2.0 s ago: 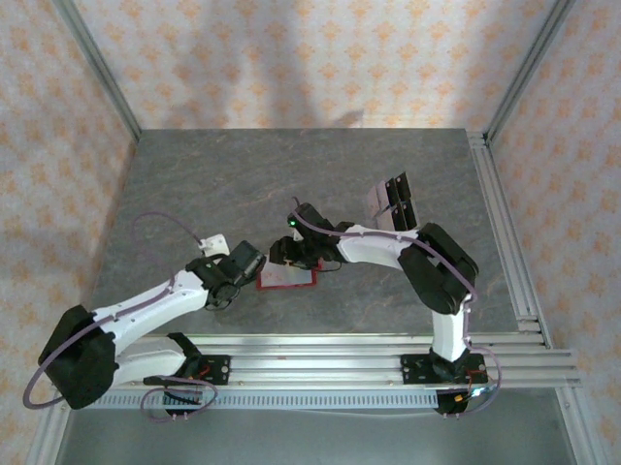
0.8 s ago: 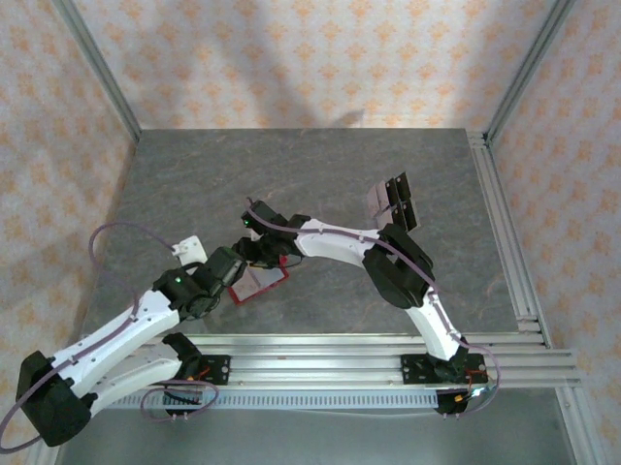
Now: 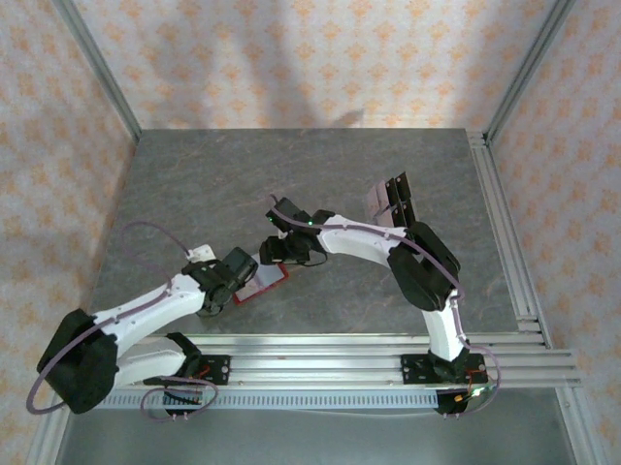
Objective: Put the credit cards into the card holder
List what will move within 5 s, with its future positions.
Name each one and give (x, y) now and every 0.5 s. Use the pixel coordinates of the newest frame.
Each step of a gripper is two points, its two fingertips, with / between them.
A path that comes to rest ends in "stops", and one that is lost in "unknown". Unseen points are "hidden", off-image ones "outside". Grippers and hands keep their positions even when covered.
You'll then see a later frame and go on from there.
red card holder: (257, 276) (257, 276) (257, 276) (257, 276) (256, 276) (256, 276) (266, 267) (276, 265) (287, 264) (298, 264) (298, 264)
robot's left gripper: (193, 290)/(227, 275) (187, 297)/(220, 280) (188, 298)/(220, 281) (190, 298)/(222, 281) (190, 287)/(222, 268) (188, 286)/(220, 267) (190, 288)/(223, 271) (204, 279)/(237, 266) (224, 266)/(257, 257) (228, 270)/(261, 262) (229, 269)/(262, 262)
robot's right gripper: (266, 260)/(283, 260) (266, 266)/(282, 265) (264, 273)/(280, 272) (257, 274)/(273, 274) (250, 274)/(265, 274) (255, 270)/(271, 270) (266, 259)/(281, 259) (296, 256)/(312, 258) (306, 257)/(322, 258) stops

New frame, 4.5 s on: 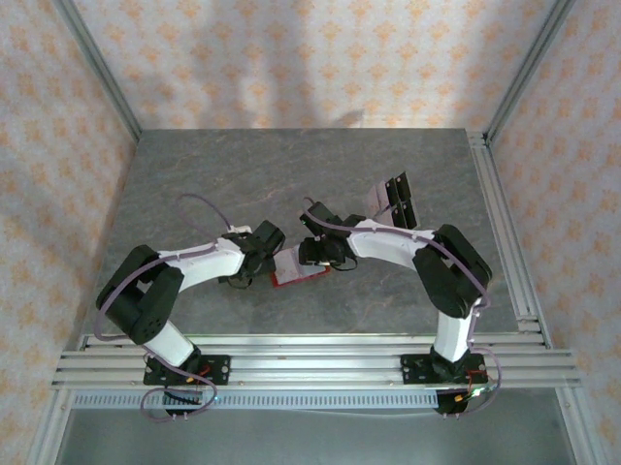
robot's right gripper: (306, 259)/(322, 259) (307, 260)/(324, 259) (304, 260)/(320, 260) (296, 262)/(313, 261) (294, 258)/(312, 257) (300, 252)/(318, 250) (299, 246)/(316, 243) (297, 248)/(313, 245) (290, 254)/(306, 252) (284, 257)/(300, 258) (282, 263)/(298, 264)

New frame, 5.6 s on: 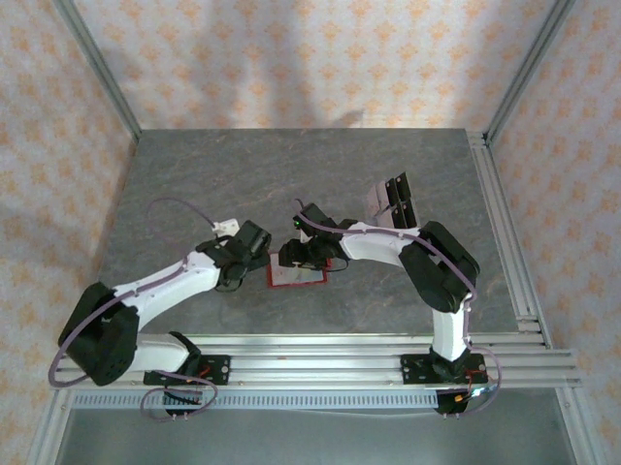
robot's left gripper: (222, 262)/(256, 252) (239, 279)/(273, 274) (252, 280)/(285, 277) (257, 280)/(289, 278) (257, 280)/(290, 278) (257, 280)/(290, 277) (257, 280)/(290, 277) (252, 273)/(285, 269) (225, 272)/(258, 263) (221, 277)/(256, 268) (234, 256)/(269, 250)
robot's right gripper: (283, 263)/(298, 265) (283, 261)/(298, 263) (282, 260)/(298, 263) (282, 260)/(297, 262) (282, 260)/(298, 263) (288, 241)/(305, 245) (293, 249)/(309, 253) (279, 257)/(295, 260) (263, 259)/(279, 263) (276, 234)/(292, 238) (355, 203)/(372, 203)

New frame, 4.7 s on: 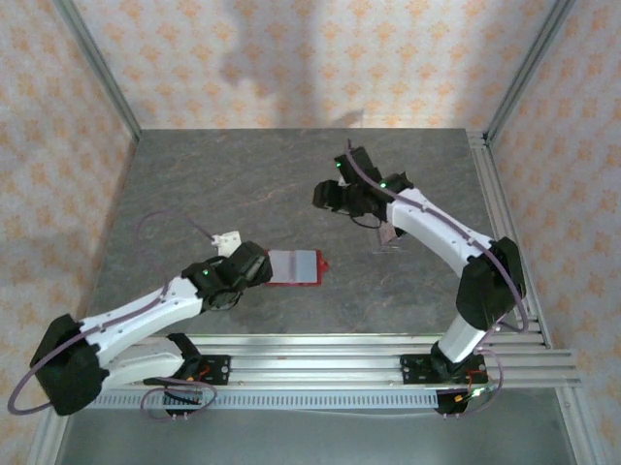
pale pink credit card: hidden hidden hidden hidden (375, 201) (375, 201) (375, 201) (374, 201) (372, 199) (357, 206) (333, 219)
robot's left gripper: (225, 270)/(261, 262) (239, 253)/(273, 249) (239, 255)/(274, 252) (239, 255)/(274, 252) (239, 255)/(274, 252) (240, 255)/(274, 252) (240, 255)/(274, 251) (240, 255)/(274, 251) (240, 255)/(274, 252) (242, 252)/(276, 249) (238, 260)/(272, 259)
robot's right gripper: (317, 200)/(335, 204) (364, 202)/(378, 201) (368, 196)/(379, 194) (368, 199)/(377, 197) (370, 199)/(376, 198) (370, 199)/(374, 199) (370, 200)/(374, 199) (369, 198)/(373, 197) (370, 198)/(370, 198) (366, 181)/(366, 181) (339, 204)/(339, 204)

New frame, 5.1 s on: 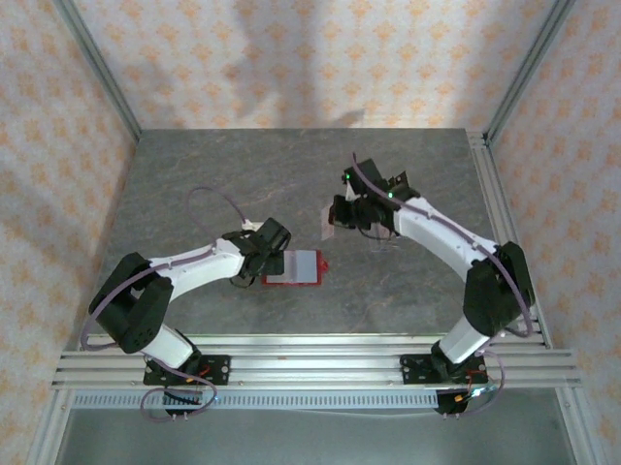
pale pink credit card: (328, 222) (308, 245) (301, 254) (301, 260) (300, 262) (300, 263) (302, 266) (300, 266) (298, 265) (296, 266) (304, 267)
robot's left gripper: (238, 262)/(272, 262) (234, 267)/(268, 267) (233, 269)/(267, 268) (233, 270)/(267, 268) (233, 270)/(267, 268) (233, 270)/(267, 268) (233, 270)/(268, 269) (233, 270)/(268, 269) (233, 270)/(268, 269) (233, 271)/(267, 269) (228, 271)/(263, 269)
robot's right gripper: (332, 218)/(332, 218) (310, 248)/(310, 248) (306, 252)/(306, 252) (306, 258)/(306, 258) (304, 260)/(304, 260) (303, 261)/(303, 261) (303, 266)/(303, 266) (301, 267)/(301, 267) (297, 267)/(297, 267) (292, 264)/(298, 266) (299, 263)/(310, 267)

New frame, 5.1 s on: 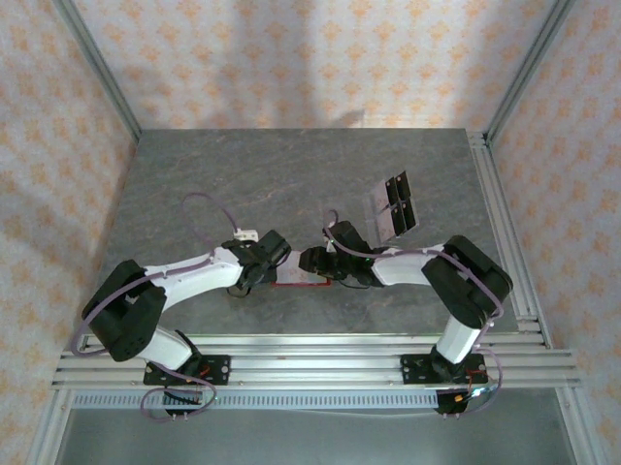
robot's right gripper: (301, 263)/(313, 267) (310, 261)/(322, 264) (321, 261)/(321, 261) (317, 264)/(317, 264) (311, 265)/(311, 265) (302, 264)/(302, 264) (305, 260)/(305, 260) (311, 267)/(311, 267) (308, 269)/(308, 269) (302, 269)/(302, 269) (315, 269)/(315, 269)

